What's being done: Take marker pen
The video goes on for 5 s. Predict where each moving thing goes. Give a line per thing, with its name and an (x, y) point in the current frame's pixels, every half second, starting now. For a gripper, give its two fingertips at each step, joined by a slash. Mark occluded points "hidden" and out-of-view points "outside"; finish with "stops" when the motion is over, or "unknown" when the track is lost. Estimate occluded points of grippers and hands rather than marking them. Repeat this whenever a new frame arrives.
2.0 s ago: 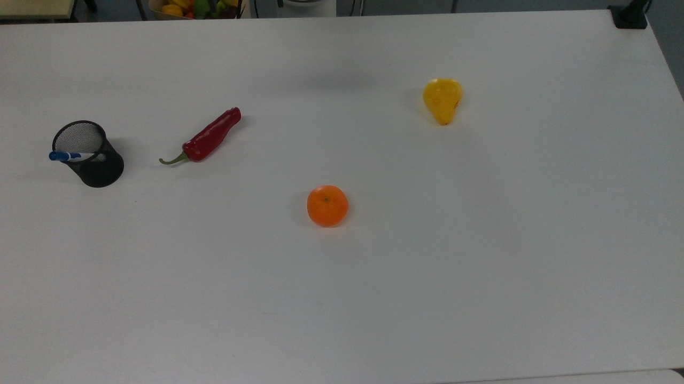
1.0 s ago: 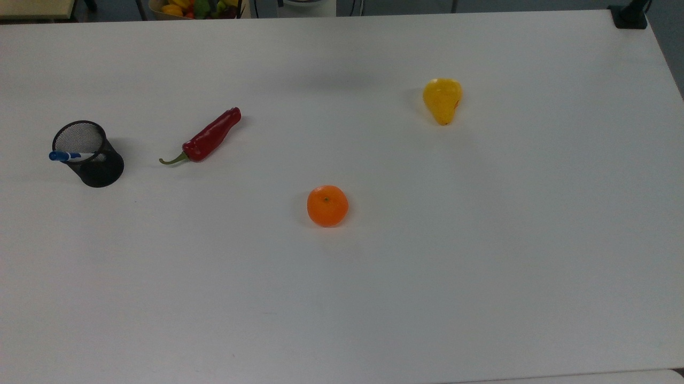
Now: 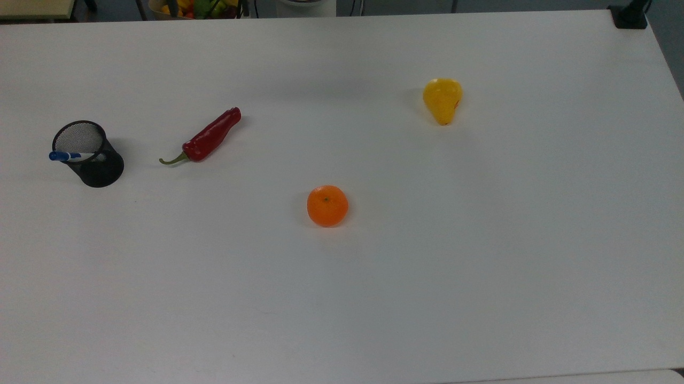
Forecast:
blue-capped white marker pen: (77, 157) (77, 157) (77, 157) (77, 157) (77, 157) (77, 157) (77, 157) (77, 156) (76, 156) (71, 156) (61, 149)
black mesh pen holder: (88, 154) (88, 154) (88, 154) (88, 154) (88, 154) (88, 154) (88, 154) (87, 153) (87, 153) (69, 153) (68, 153)
gripper: (179, 16)/(244, 15) (102, 24)/(171, 32) (51, 60)/(110, 74) (40, 100)/(81, 112) (37, 119)/(71, 131) (49, 144)/(77, 153) (42, 149)/(69, 157) (48, 154)/(75, 162) (49, 161)/(71, 168) (54, 163)/(63, 166) (43, 158)/(53, 161)

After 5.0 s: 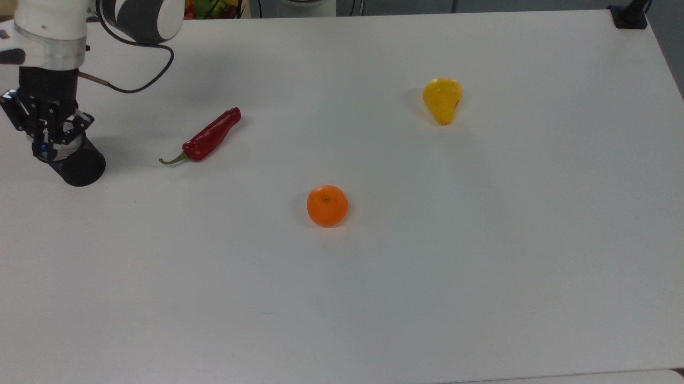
blue-capped white marker pen: (60, 148) (38, 109) (56, 68) (158, 38) (240, 33) (285, 79) (315, 116) (343, 136) (354, 145) (358, 154) (360, 159)
gripper: (41, 157)/(51, 160) (4, 117)/(14, 120) (25, 70)/(36, 73) (136, 48)/(146, 49) (225, 48)/(235, 48) (278, 92)/(288, 93) (305, 142)/(314, 142) (341, 163)/(350, 164) (353, 174)/(361, 174) (356, 186)/(364, 186) (346, 187)/(371, 187)

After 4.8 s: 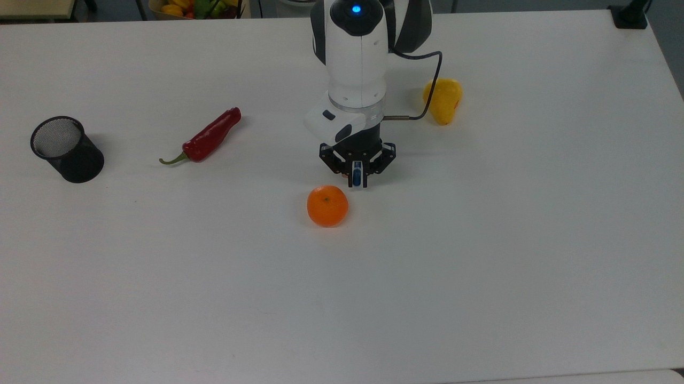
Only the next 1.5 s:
gripper: (354, 187)/(365, 187) (336, 184)/(381, 185) (320, 175)/(368, 177) (287, 104)/(341, 109)

